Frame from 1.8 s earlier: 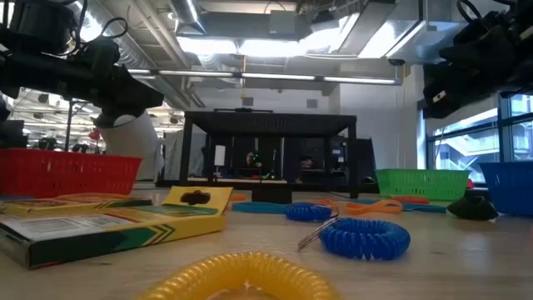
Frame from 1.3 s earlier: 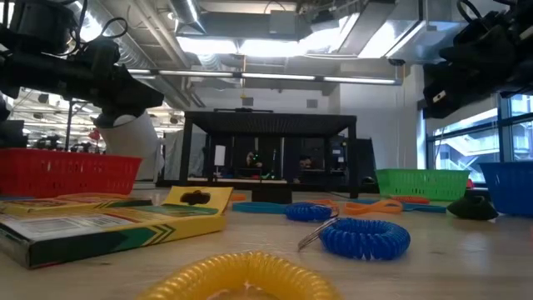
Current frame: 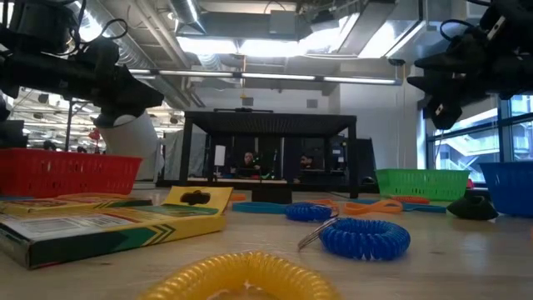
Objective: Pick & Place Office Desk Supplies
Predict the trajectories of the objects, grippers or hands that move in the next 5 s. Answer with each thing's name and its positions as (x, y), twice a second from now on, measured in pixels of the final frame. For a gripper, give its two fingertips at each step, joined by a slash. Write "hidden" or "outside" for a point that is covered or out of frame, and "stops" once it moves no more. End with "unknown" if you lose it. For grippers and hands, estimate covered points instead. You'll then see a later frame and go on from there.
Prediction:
robot's left gripper: (163, 104)/(165, 100) (165, 42)/(163, 35) outside outside outside outside outside outside outside outside outside
robot's right gripper: (414, 65)/(407, 80) (416, 37)/(407, 53) (406, 19)/(401, 35) (402, 28)/(398, 44) (394, 19)/(391, 39) (419, 34)/(415, 58) (439, 125)/(430, 134) (424, 174)/(402, 169) (420, 202)/(406, 198) (425, 214)/(416, 212) (415, 212)/(414, 212)

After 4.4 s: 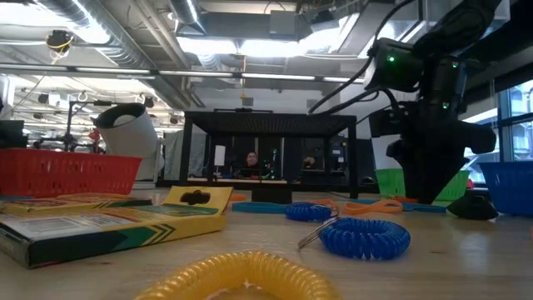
red coil wristband: (409, 200) (415, 200) (416, 192) (393, 114) (395, 85) (417, 130) (424, 165) (423, 167) (422, 169) (421, 171) hidden
robot's right gripper: (425, 213)/(415, 211) (416, 212)/(414, 212) (413, 189)/(412, 189) (386, 104)/(387, 105) (388, 78)/(389, 79) (406, 128)/(409, 128) (411, 162)/(414, 162) (411, 165)/(414, 165) (410, 168)/(413, 167) (409, 167)/(413, 167) (402, 163)/(415, 165)

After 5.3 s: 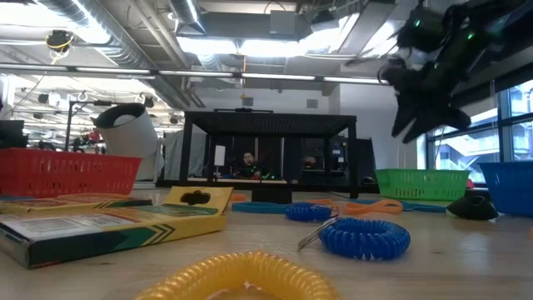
robot's right gripper: (391, 135)/(400, 142) (400, 31)/(398, 47) outside outside outside outside outside outside outside (416, 43)/(417, 45) outside

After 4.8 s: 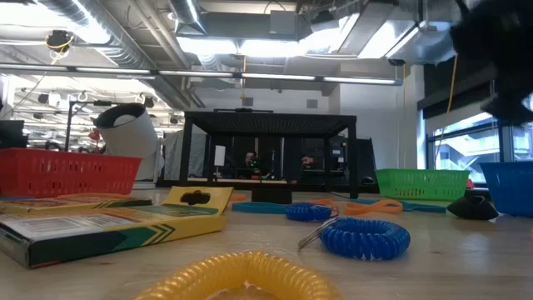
robot's left gripper: outside outside outside outside (200, 62)/(199, 47) (208, 165)/(207, 164) (204, 208)/(203, 215) (220, 178)/(220, 178) (295, 37)/(295, 37) outside outside
robot's right gripper: (511, 120)/(511, 121) outside outside (520, 112)/(512, 125) (459, 93)/(461, 106) (452, 94)/(458, 107) (449, 91)/(456, 106) (423, 75)/(431, 94) outside/(345, 8) outside outside

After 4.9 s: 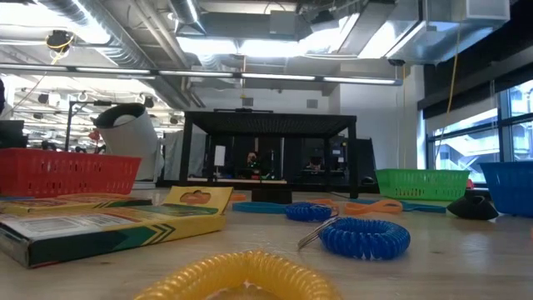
black rectangular block: (272, 196) (272, 196) (272, 196) (272, 196) (272, 196) (272, 196) (272, 196) (272, 196) (272, 196) (270, 196) (270, 178)
robot's left gripper: outside outside outside outside outside (276, 74)/(284, 65) (271, 102)/(281, 95) (269, 136)/(278, 130) (268, 158)/(275, 157) (269, 204)/(274, 208) (276, 204)/(276, 204)
robot's right gripper: outside outside outside outside outside (463, 61)/(462, 63) outside outside outside outside outside

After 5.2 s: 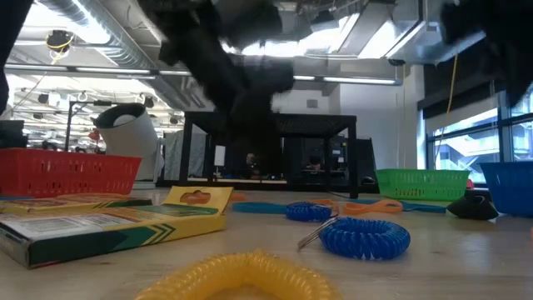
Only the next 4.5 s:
robot's left gripper: (290, 168)/(290, 168) outside outside outside outside outside outside outside outside outside
robot's right gripper: (517, 96)/(511, 106) (372, 1)/(375, 15) outside outside outside outside outside outside outside outside

